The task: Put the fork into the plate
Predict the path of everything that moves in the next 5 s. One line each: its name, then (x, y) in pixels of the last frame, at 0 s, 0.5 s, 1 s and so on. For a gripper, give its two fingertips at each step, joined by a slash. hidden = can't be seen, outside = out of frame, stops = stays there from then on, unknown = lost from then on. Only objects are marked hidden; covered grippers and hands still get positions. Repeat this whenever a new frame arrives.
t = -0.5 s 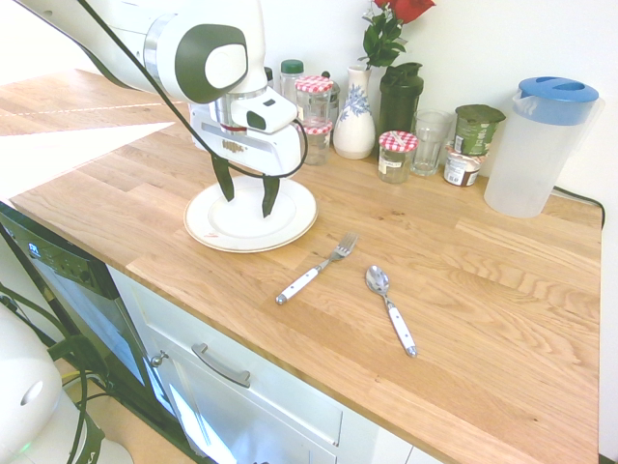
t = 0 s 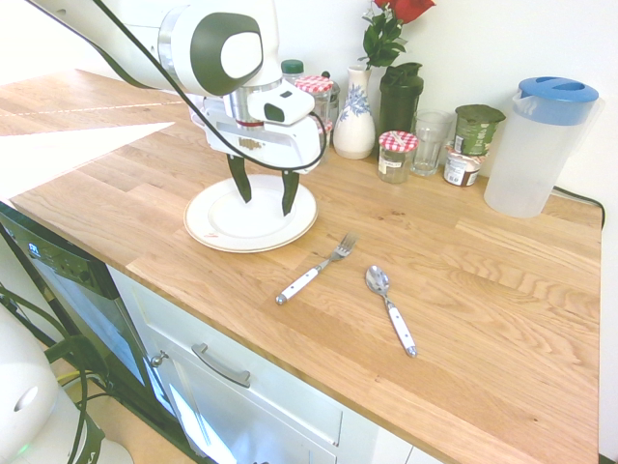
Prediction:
fork with white handle: (318, 268) (318, 268) (318, 268) (318, 268) (318, 268) (318, 268) (320, 268) (330, 254) (327, 213) (267, 175) (243, 197)
gripper: (280, 212)/(244, 199) (323, 212)/(283, 200) (326, 245)/(282, 229) (319, 279)/(275, 259) (314, 297)/(273, 272) (302, 303)/(274, 284) (304, 299)/(290, 289) (303, 292)/(299, 289) (317, 244)/(313, 241) (246, 193)/(242, 191) (217, 219)/(213, 218)

